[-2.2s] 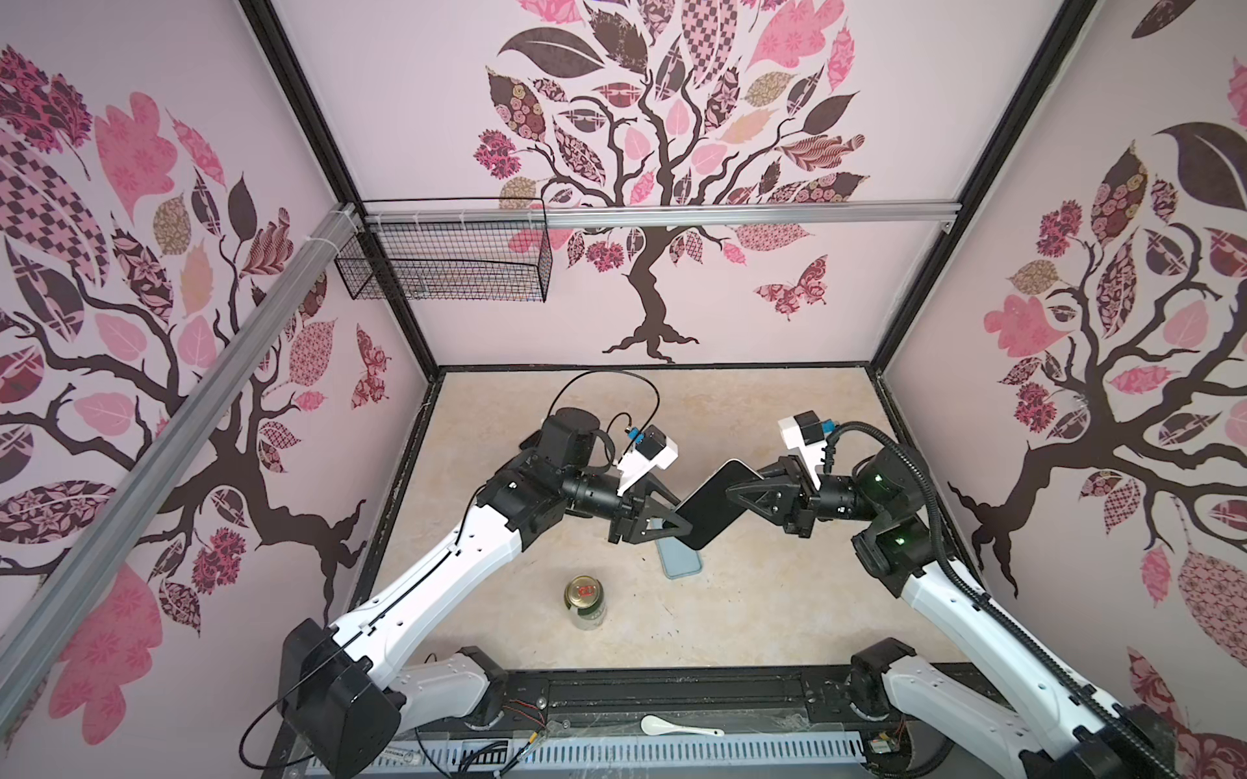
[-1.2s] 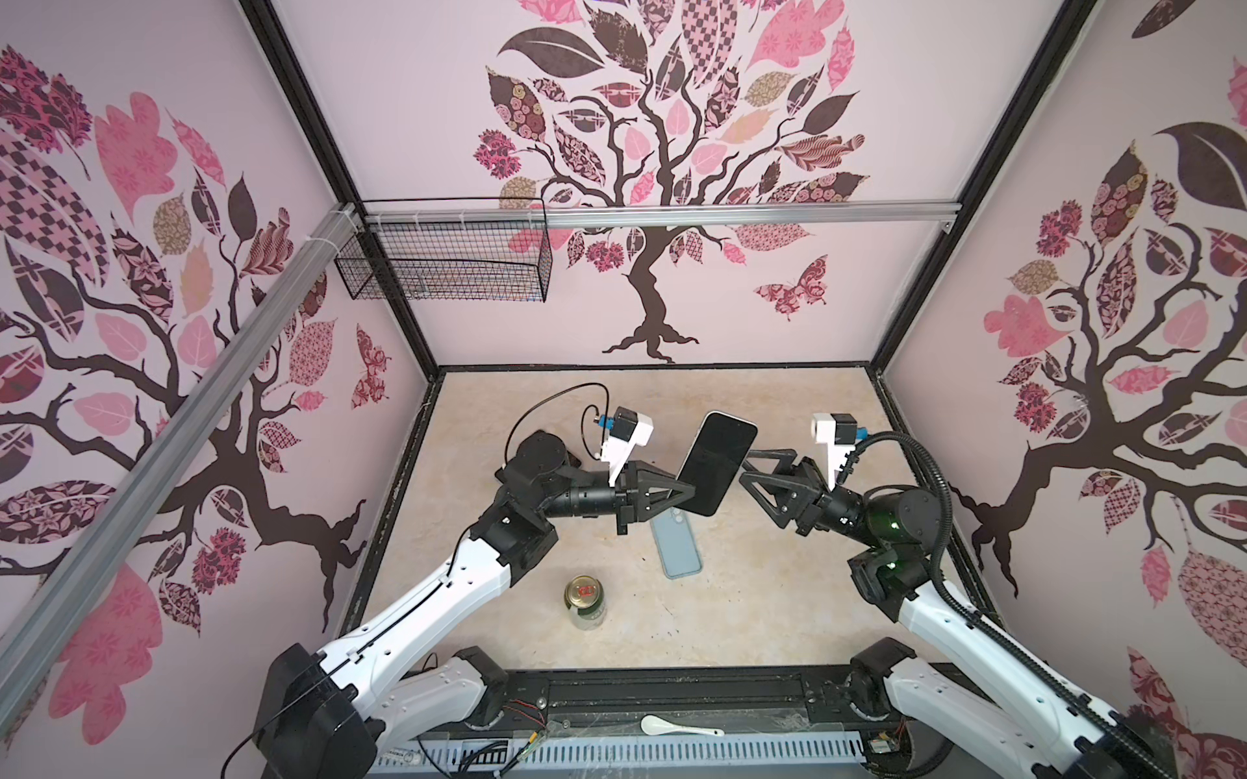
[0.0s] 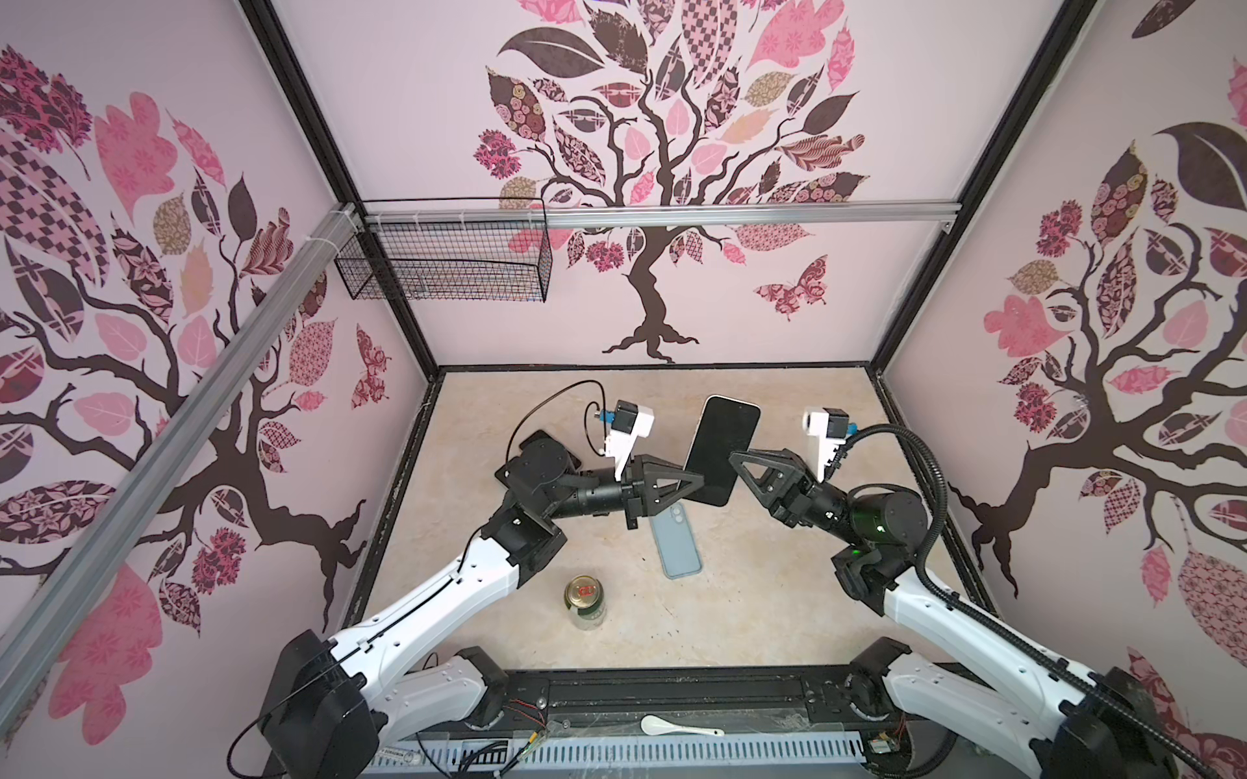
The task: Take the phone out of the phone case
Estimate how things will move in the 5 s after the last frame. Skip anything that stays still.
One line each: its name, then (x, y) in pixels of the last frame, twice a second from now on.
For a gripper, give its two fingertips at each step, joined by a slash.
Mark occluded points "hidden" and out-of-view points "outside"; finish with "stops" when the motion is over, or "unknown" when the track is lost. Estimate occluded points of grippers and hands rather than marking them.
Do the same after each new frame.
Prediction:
black phone: (721, 450) (715, 465) (740, 474) (753, 469) (745, 461) (742, 501) (745, 521) stops
robot's left gripper: (702, 478)/(702, 480) (672, 468)/(700, 495) (651, 485)/(689, 502) (645, 472)/(686, 478) (638, 455)/(676, 454) (644, 455)/(685, 460) (662, 472)/(702, 480) (706, 523)/(708, 524) (720, 525)/(721, 525) stops
robot's right gripper: (740, 466)/(739, 463) (732, 476)/(733, 474) (735, 475)/(738, 475) (769, 469)/(772, 470) (747, 440)/(749, 440) (747, 504)/(749, 505) (750, 513)/(753, 514) stops

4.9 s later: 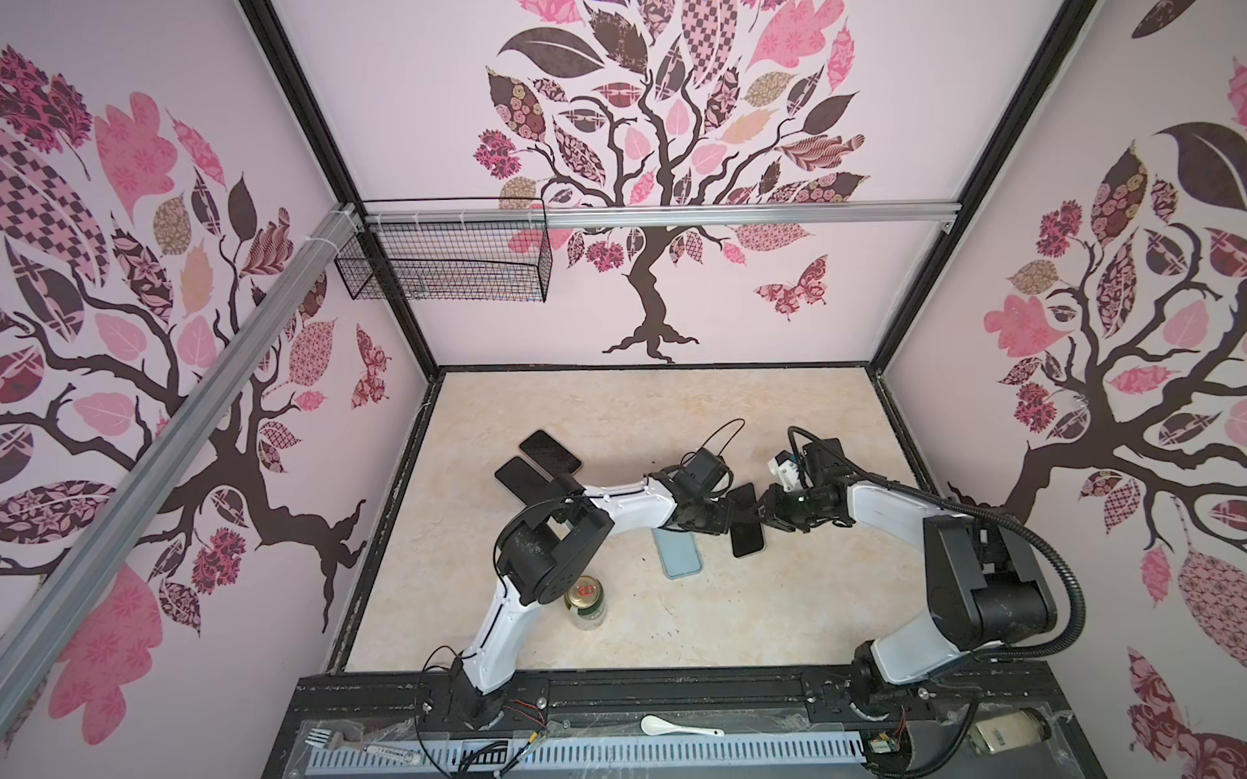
light blue phone case: (674, 539) (674, 539) (674, 539) (674, 539) (674, 539) (674, 539) (678, 530) (702, 481) (730, 446) (741, 448) (742, 453)
robot's left gripper: (726, 524)/(727, 524) (728, 524)/(729, 524) (725, 520)/(726, 520) (657, 479)/(677, 479) (593, 514)/(617, 511) (594, 520)/(617, 517) (594, 523)/(619, 520) (623, 489)/(647, 487) (650, 473)/(674, 472) stops
robot's right gripper: (746, 513)/(752, 515) (747, 516)/(764, 521) (764, 504)/(788, 509) (710, 511)/(731, 508) (682, 530)/(695, 527) (683, 532)/(688, 531) (685, 528)/(686, 528) (719, 473)/(720, 473) (752, 438)/(752, 438) (755, 446)/(755, 446) (751, 450)/(763, 450)

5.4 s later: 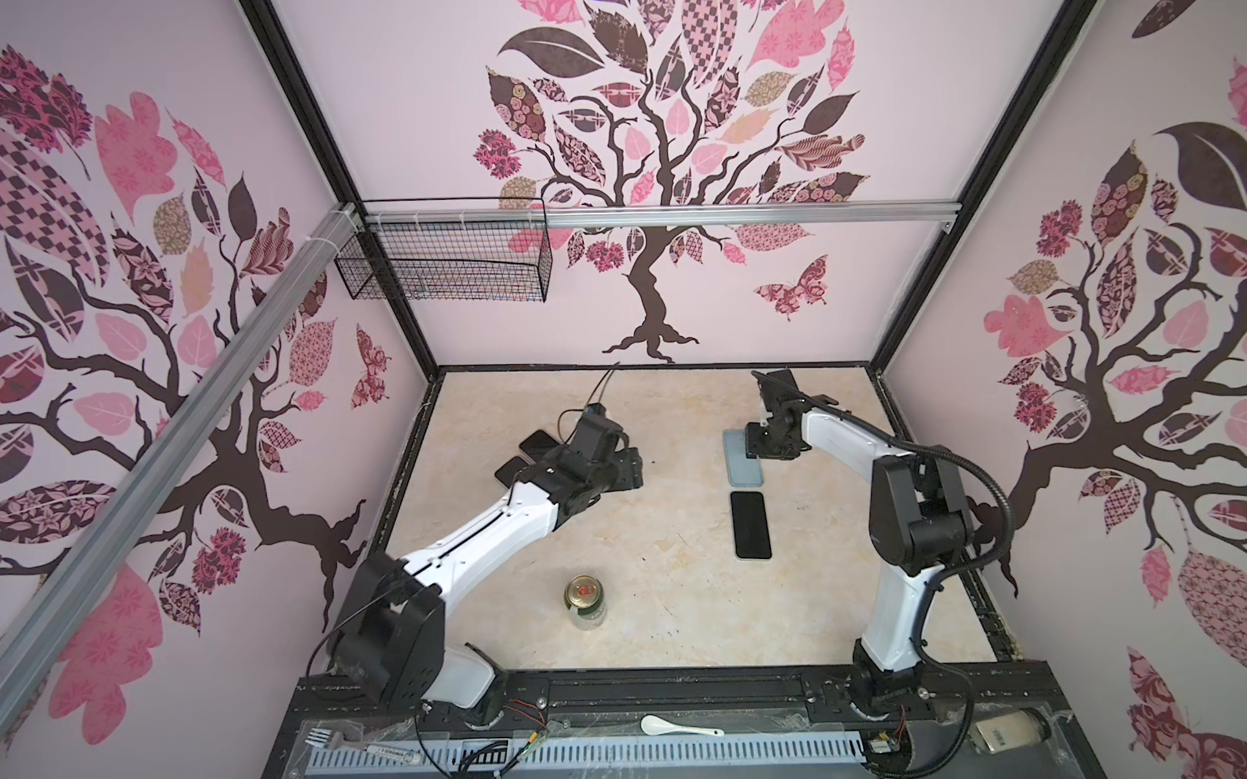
black phone in pale case: (524, 479) (524, 479) (524, 479) (524, 479) (524, 479) (524, 479) (524, 479) (524, 479) (530, 480) (593, 467) (662, 472)
robot's left gripper: (605, 466)/(640, 462) (498, 497)/(542, 473) (508, 515)/(549, 490) (524, 504)/(564, 483) (523, 507)/(564, 487) (514, 510)/(550, 491) (508, 506)/(544, 486) (511, 507)/(540, 490) (513, 500)/(543, 482) (583, 482)/(617, 481) (648, 480)/(682, 495)
robot's right gripper: (744, 447)/(766, 447) (664, 471)/(698, 460) (685, 466)/(731, 457) (688, 471)/(734, 461) (689, 472)/(734, 462) (689, 473)/(734, 463) (691, 473)/(736, 464) (694, 474)/(740, 466) (714, 467)/(761, 468) (725, 453)/(763, 460) (708, 448)/(728, 451)

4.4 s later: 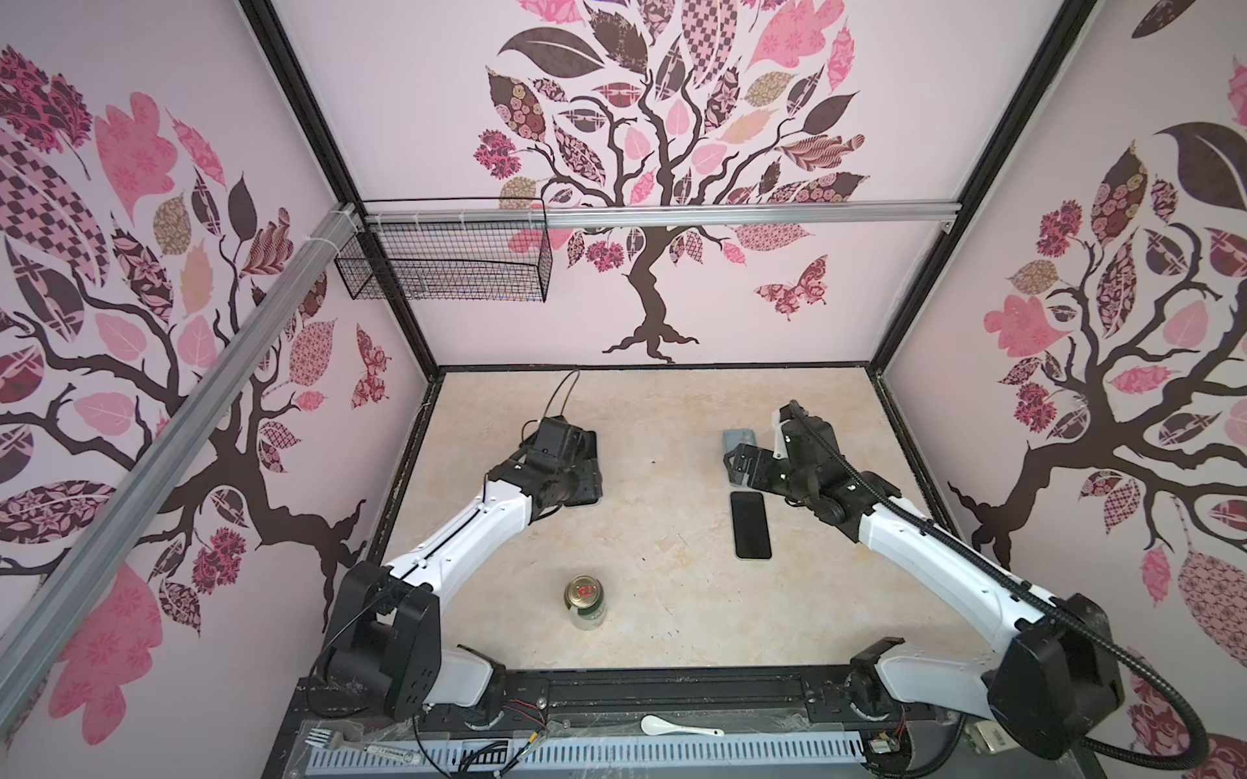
black phone in pale case: (579, 465) (648, 471) (687, 479) (697, 489) (701, 484) (715, 467) (718, 457) (706, 456) (702, 466) (702, 477) (703, 480)
robot's left gripper: (563, 483)/(597, 477) (643, 479)/(677, 492) (661, 483)/(692, 503) (671, 496)/(700, 521) (671, 497)/(700, 522) (634, 448)/(681, 465) (608, 438)/(651, 443) (609, 437)/(633, 441) (629, 450)/(643, 465) (661, 491)/(664, 500) (663, 497)/(665, 505)
robot's right gripper: (727, 458)/(768, 466) (712, 441)/(735, 445) (704, 465)/(717, 468) (702, 470)/(708, 471) (704, 471)/(706, 471) (732, 442)/(735, 441) (740, 439)/(743, 437) (730, 445)/(732, 442) (735, 453)/(734, 448) (734, 464)/(733, 459) (731, 465)/(729, 460)

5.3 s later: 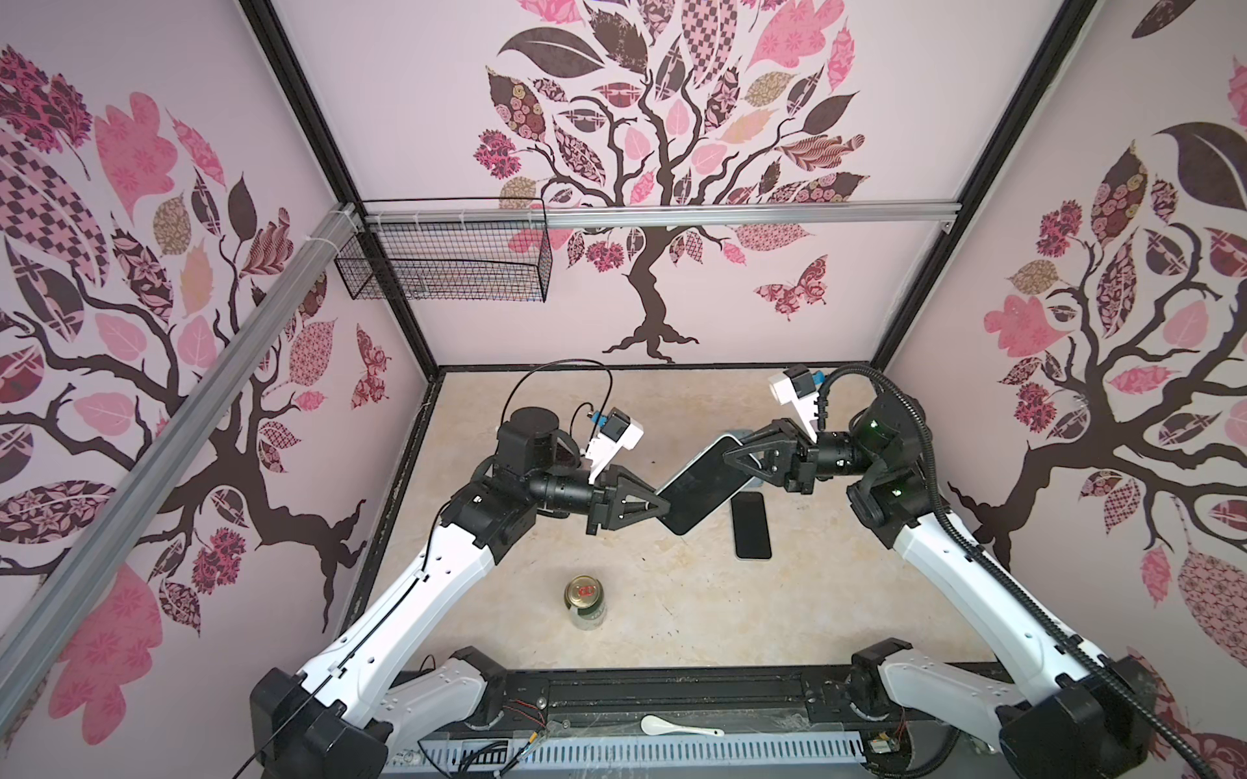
black phone in pale case: (703, 485) (703, 485) (689, 489) (677, 494) (670, 502) (666, 514) stops
robot's left gripper: (668, 503)/(669, 509) (669, 506)/(670, 509) (657, 495)/(660, 498) (641, 503)/(644, 508) (632, 506)/(632, 511) (628, 513)/(628, 519) (628, 511)/(628, 517) (631, 513)/(631, 519) (630, 513)/(630, 519) (630, 510)/(629, 516) (631, 501)/(630, 506)
robot's right gripper: (731, 466)/(729, 462) (729, 468)/(727, 463) (728, 470)/(730, 435) (733, 473)/(747, 436) (722, 522)/(720, 480) (716, 541)/(711, 505) (716, 536)/(712, 511) (713, 538)/(710, 517) (714, 534)/(712, 526) stops

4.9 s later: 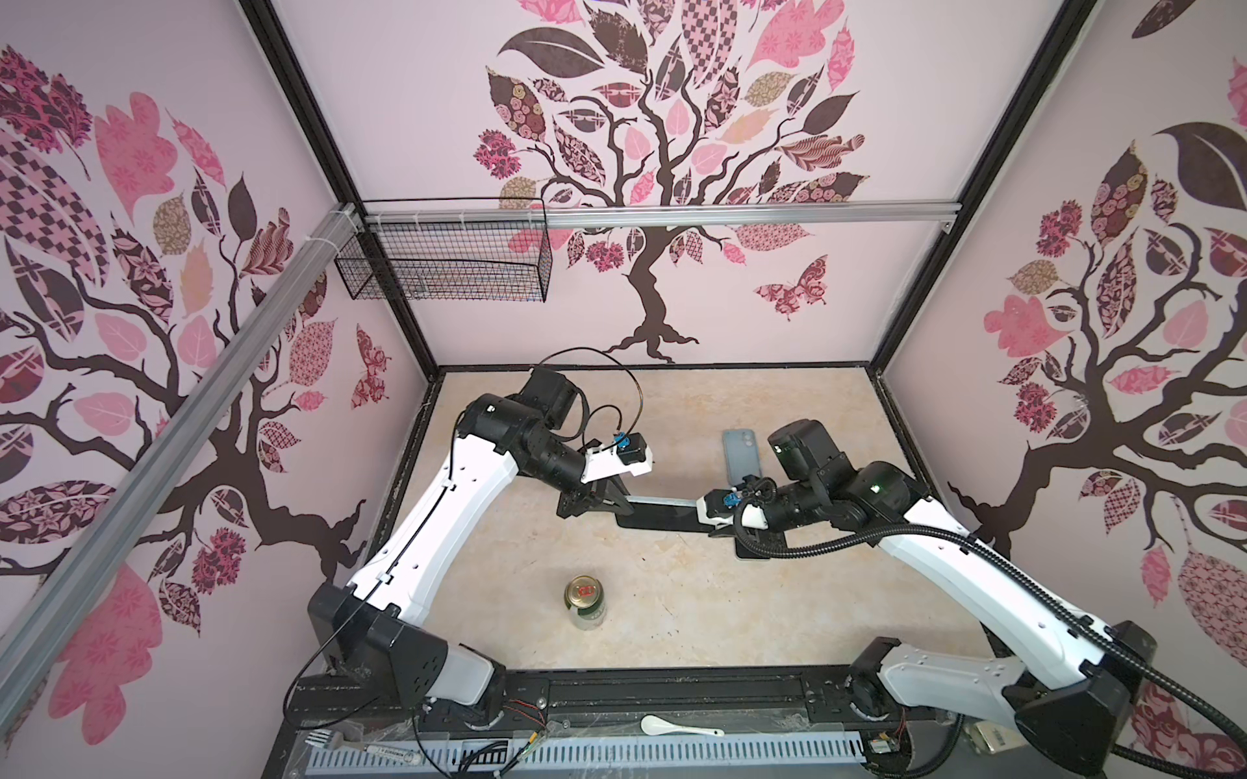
black phone in pale case: (664, 514) (661, 512) (661, 512) (662, 511) (662, 505) (657, 464) (669, 464) (676, 464) (679, 468) (683, 472) (688, 477)
robot's left gripper: (631, 501)/(630, 507) (631, 496)/(630, 501) (631, 495)/(630, 500) (629, 497)/(628, 502) (631, 492)/(630, 497) (619, 465)/(619, 470) (628, 466)/(629, 473) (636, 471)/(637, 477) (637, 476)/(637, 482) stops
robot's right gripper: (710, 538)/(709, 530) (707, 541)/(705, 533) (705, 543)/(703, 535) (703, 539)/(701, 533) (709, 523)/(709, 522) (728, 502)/(737, 483) (727, 510)/(745, 472) (732, 509)/(748, 475) (727, 508)/(741, 475) (726, 497)/(740, 467) (723, 490)/(737, 462)

